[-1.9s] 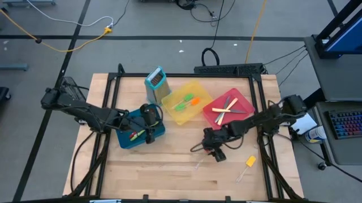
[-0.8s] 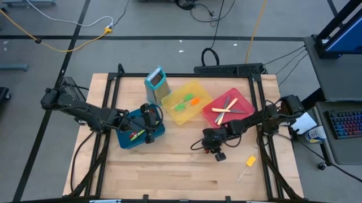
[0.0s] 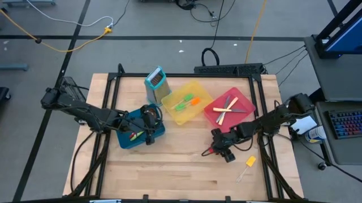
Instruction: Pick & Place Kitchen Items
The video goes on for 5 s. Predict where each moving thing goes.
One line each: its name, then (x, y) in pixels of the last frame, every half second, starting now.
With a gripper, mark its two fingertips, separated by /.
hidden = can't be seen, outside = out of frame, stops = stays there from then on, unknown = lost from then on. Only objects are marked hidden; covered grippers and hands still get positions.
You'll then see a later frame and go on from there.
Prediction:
red spatula with clear handle: (205, 155) (205, 155) (203, 154) (202, 153) (201, 153) (200, 151) (198, 148) (197, 147) (194, 141) (192, 121) (193, 105)
robot's right gripper: (217, 152)/(214, 145) (219, 150)/(217, 146) (213, 148)/(213, 148) (209, 148)/(209, 147) (207, 150)/(207, 148) (209, 151)/(205, 142) (210, 147)/(207, 141) (206, 145)/(206, 144) (201, 143)/(201, 143) (195, 116)/(195, 115) (204, 102)/(203, 102)

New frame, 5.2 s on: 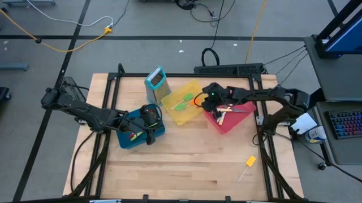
robot's left gripper: (163, 122)/(164, 126) (163, 122)/(164, 126) (163, 122)/(164, 126) (164, 122)/(164, 126) (167, 120)/(167, 125) (169, 114)/(170, 118) (169, 110)/(170, 114) stops
robot's right gripper: (202, 105)/(202, 104) (200, 103)/(199, 101) (198, 113)/(197, 108) (209, 137)/(211, 131) (239, 160)/(239, 153) (258, 163)/(256, 157) (253, 159)/(251, 154) (245, 159)/(243, 156) (246, 159)/(245, 154) (239, 166)/(241, 163) (241, 168)/(244, 166)

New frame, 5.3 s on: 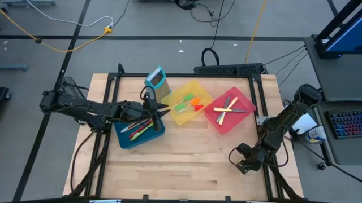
yellow spatula with clear handle: (245, 175) (245, 175) (242, 174) (237, 174) (233, 174) (233, 173) (232, 175) (232, 175) (233, 176) (236, 179) (236, 179)
robot's right gripper: (244, 170)/(247, 168) (244, 168)/(248, 166) (239, 166)/(243, 164) (236, 160)/(237, 160) (230, 160)/(230, 160) (225, 171)/(225, 165) (224, 172)/(224, 165) (226, 168)/(226, 163) (226, 166)/(226, 166) (224, 165)/(224, 165) (227, 174)/(226, 170)

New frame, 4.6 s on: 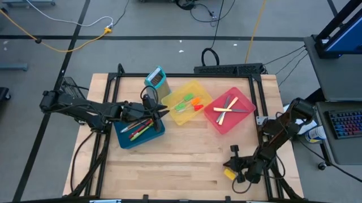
yellow spatula with clear handle: (236, 179) (236, 179) (236, 179) (235, 179) (235, 179) (235, 180) (234, 180) (233, 179) (230, 169) (228, 159) (224, 149)
robot's left gripper: (168, 107)/(170, 111) (168, 107)/(170, 110) (170, 105)/(171, 109) (169, 106)/(171, 110) (170, 107)/(172, 111) (170, 104)/(172, 108) (169, 100)/(171, 103) (169, 98)/(170, 101) (169, 99)/(171, 103) stops
robot's right gripper: (224, 166)/(224, 166) (229, 174)/(228, 170) (237, 176)/(238, 172) (231, 179)/(233, 173) (231, 181)/(234, 174) (230, 176)/(232, 169) (233, 172)/(233, 166) (232, 167)/(232, 165) (228, 167)/(228, 167) (222, 155)/(222, 155) (216, 147)/(216, 147)

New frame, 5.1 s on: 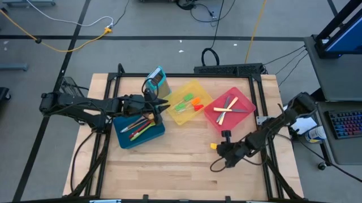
yellow spatula with clear handle: (223, 148) (224, 148) (224, 147) (224, 144) (221, 142) (206, 130) (194, 109) (189, 101) (187, 101) stops
robot's left gripper: (169, 101)/(170, 105) (169, 102)/(170, 105) (169, 102)/(170, 105) (169, 102)/(171, 106) (169, 102)/(171, 106) (169, 102)/(171, 106) (169, 102)/(171, 106) (169, 107)/(170, 111) (169, 110)/(170, 114) (166, 108)/(167, 112) (148, 96)/(149, 100)
robot's right gripper: (217, 149)/(217, 149) (219, 154)/(219, 148) (221, 145)/(221, 137) (222, 139)/(222, 138) (212, 142)/(212, 142) (199, 129)/(199, 128) (187, 101)/(187, 100) (178, 100)/(178, 98) (179, 100)/(179, 97) (179, 105)/(179, 100) (193, 113)/(192, 108)

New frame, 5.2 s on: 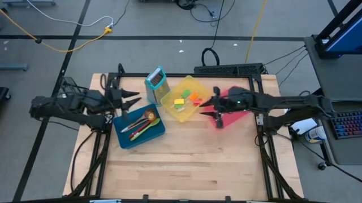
robot's left gripper: (141, 93)/(143, 98) (133, 96)/(134, 100) (135, 101)/(137, 105) (139, 104)/(140, 108) (141, 115)/(142, 119) (144, 121)/(143, 126) stops
robot's right gripper: (200, 112)/(200, 107) (216, 115)/(216, 109) (223, 115)/(223, 109) (227, 116)/(228, 111) (226, 119)/(226, 114) stops

